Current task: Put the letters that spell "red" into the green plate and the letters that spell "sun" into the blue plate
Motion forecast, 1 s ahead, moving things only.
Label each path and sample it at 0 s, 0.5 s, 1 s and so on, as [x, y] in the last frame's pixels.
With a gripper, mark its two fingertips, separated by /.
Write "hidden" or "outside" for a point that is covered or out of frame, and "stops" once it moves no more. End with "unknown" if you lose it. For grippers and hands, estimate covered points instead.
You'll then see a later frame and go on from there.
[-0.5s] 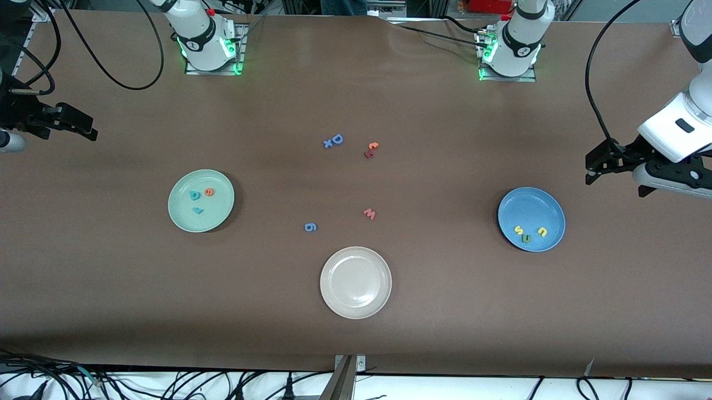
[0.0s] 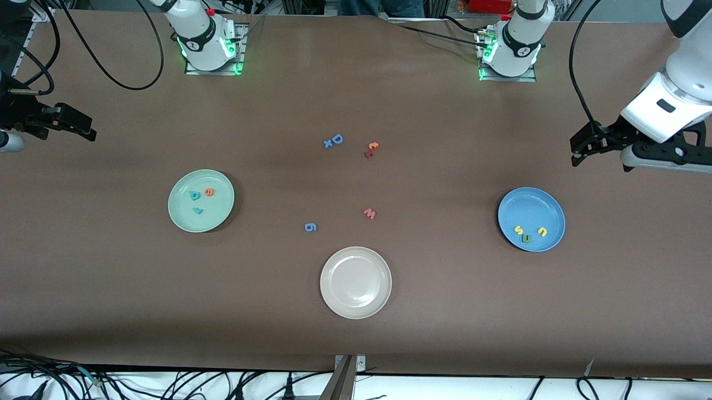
robot's left gripper: [575, 161]/[622, 165] [591, 163]/[636, 163] [583, 162]/[628, 163]

